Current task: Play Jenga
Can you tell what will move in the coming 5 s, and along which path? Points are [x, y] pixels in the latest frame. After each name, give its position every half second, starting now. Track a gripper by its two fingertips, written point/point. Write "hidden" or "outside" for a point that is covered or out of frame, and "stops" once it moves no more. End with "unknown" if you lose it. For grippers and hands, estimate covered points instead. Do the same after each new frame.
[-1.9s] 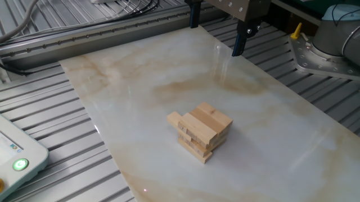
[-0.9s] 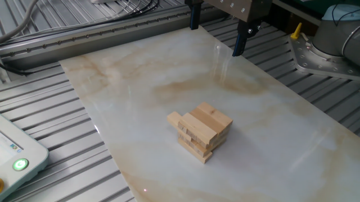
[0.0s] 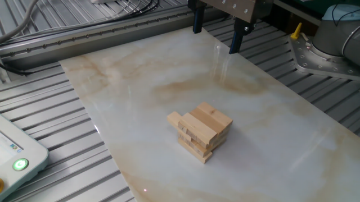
gripper: [217, 39]/[214, 38] [217, 39]/[214, 38] [217, 39]/[214, 38] [216, 39]/[213, 37] [215, 39]/[211, 37] [209, 40]/[206, 39] [204, 41]/[200, 40] [202, 43]/[198, 43] [203, 45]/[199, 45] [210, 48]/[206, 48] [205, 41]/[202, 42]

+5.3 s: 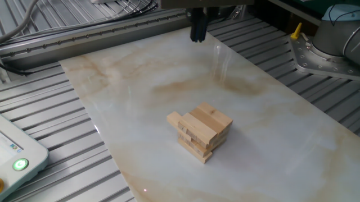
gripper: [200, 38]/[196, 39] [189, 38]/[185, 38] [191, 39]/[188, 39] [197, 42]/[193, 43] [196, 45]/[192, 45] [187, 57]/[183, 58] [181, 69]/[178, 70] [184, 82]/[180, 83] [184, 88]/[180, 89] [175, 86]/[171, 87] [170, 89]/[167, 90]

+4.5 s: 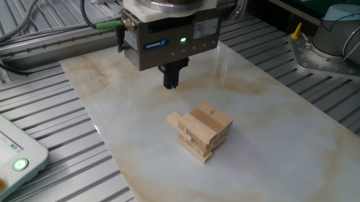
gripper: [174, 86]/[171, 87] [171, 90]/[168, 91] [174, 91]/[171, 92] [177, 92]/[167, 96] [181, 92]/[163, 101] [185, 95]/[167, 104] [189, 94]/[172, 103] [188, 98]/[172, 106] [187, 99]/[171, 107] [192, 98]/[176, 107] [194, 100]/[177, 108]

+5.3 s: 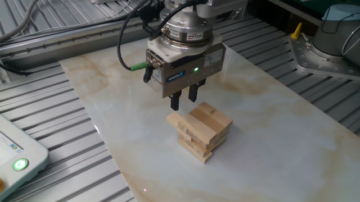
gripper: [194, 100]/[177, 108] [191, 103]/[175, 112] [189, 107]/[173, 115] [189, 109]/[172, 118] [188, 110]/[171, 119] [187, 112]/[171, 120] [184, 111]/[168, 120] [185, 115]/[169, 123] [186, 116]/[170, 124] [186, 117]/[171, 126] [183, 120]/[175, 125]

